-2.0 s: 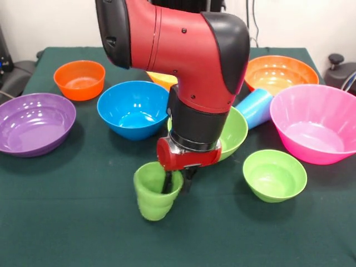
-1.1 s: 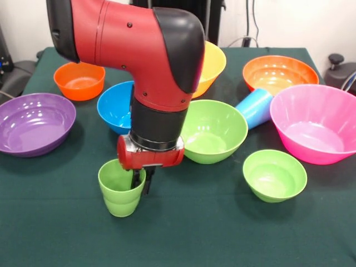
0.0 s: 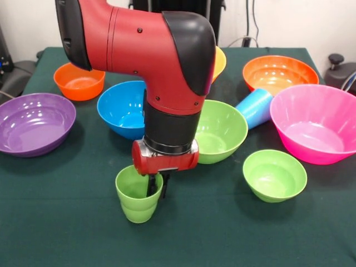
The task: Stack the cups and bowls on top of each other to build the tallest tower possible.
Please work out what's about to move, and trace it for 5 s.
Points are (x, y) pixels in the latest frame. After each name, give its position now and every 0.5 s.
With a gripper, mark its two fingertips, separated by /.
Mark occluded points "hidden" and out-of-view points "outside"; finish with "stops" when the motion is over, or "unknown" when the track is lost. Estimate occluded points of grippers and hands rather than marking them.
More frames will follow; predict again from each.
green cup: (139, 193) (137, 194) (136, 194) (140, 194) (143, 193) (145, 193) (150, 192) stops
gripper: (158, 198)/(158, 198) (158, 201)/(158, 201) (174, 199)/(152, 202) (177, 198)/(155, 202) (178, 198)/(157, 202) (184, 192)/(163, 196) (192, 182)/(171, 186) (196, 176)/(175, 181) (200, 169)/(177, 174) (214, 156)/(191, 160) (239, 151)/(218, 156)

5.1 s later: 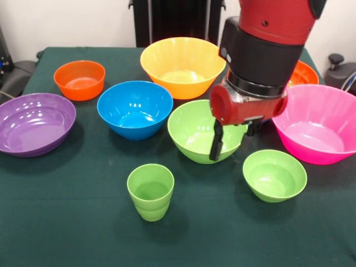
small green bowl: (274, 176) (274, 176) (262, 175) (257, 168) (258, 162) (261, 160) (263, 159) (264, 164) (265, 170) (266, 173) (266, 173)
large green bowl: (207, 131) (207, 131) (207, 131) (207, 131) (206, 129) (207, 125) stops
gripper: (244, 154)/(223, 158) (248, 167)/(229, 173) (245, 176)/(227, 182) (246, 177)/(228, 183) (248, 168)/(230, 173) (252, 155)/(234, 159) (266, 156)/(249, 159) (268, 166)/(250, 169) (268, 170)/(250, 173) (266, 161)/(248, 164) (263, 150)/(245, 152)

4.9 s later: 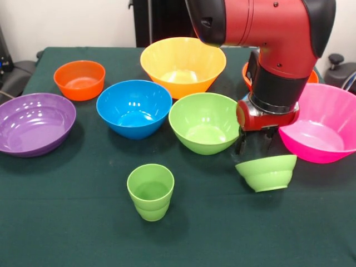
small green bowl: (266, 173) (266, 173) (268, 181) (273, 192) (275, 191) (275, 190) (275, 190) (275, 191) (278, 193) (279, 193) (284, 194)
gripper: (263, 150)/(245, 153) (265, 156)/(247, 159) (272, 182)/(252, 185) (279, 193)/(259, 196) (285, 176)/(264, 179) (288, 154)/(267, 156) (291, 176)/(268, 179) (282, 200)/(260, 203) (257, 185)/(235, 187) (230, 174)/(207, 174) (239, 187)/(217, 188)

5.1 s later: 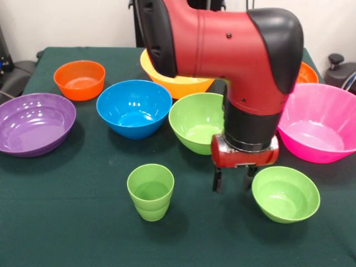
small green bowl: (285, 194) (295, 198) (298, 200) (299, 201) (299, 201) (298, 200) (292, 197) (288, 200) (289, 205) (286, 209) (287, 211)
gripper: (244, 189)/(222, 190) (258, 187)/(237, 189) (261, 184)/(239, 186) (263, 181)/(241, 183) (263, 179)/(240, 181) (261, 193)/(239, 194) (258, 198)/(237, 200) (259, 198)/(238, 200) (267, 196)/(246, 199) (278, 185)/(257, 188) (279, 193)/(258, 196)

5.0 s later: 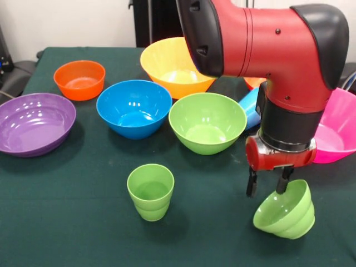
small green bowl: (285, 210) (298, 221) (318, 244) (346, 259) (354, 263) (350, 260) (340, 249) (325, 232) (303, 212) (285, 184) (283, 159)
gripper: (279, 191)/(258, 194) (281, 216)/(260, 219) (302, 243)/(279, 246) (319, 252)/(314, 252) (327, 250)/(327, 250) (324, 248)/(324, 248) (312, 232)/(312, 232) (298, 214)/(298, 214) (277, 192)/(277, 192) (262, 168)/(262, 168) (263, 141)/(263, 141)

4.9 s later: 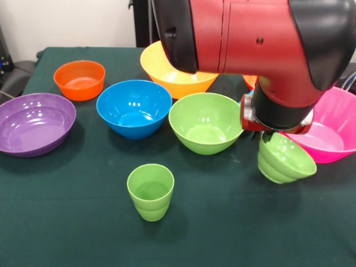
small green bowl: (285, 158) (271, 172) stops
gripper: (262, 141)/(262, 141) (282, 147)/(259, 145) (295, 148)/(272, 148) (299, 150)/(276, 150) (306, 148)/(281, 148) (303, 153)/(275, 152) (266, 189)/(237, 187) (245, 199)/(217, 197) (239, 184)/(214, 183) (235, 164)/(212, 163) (243, 162)/(220, 162)

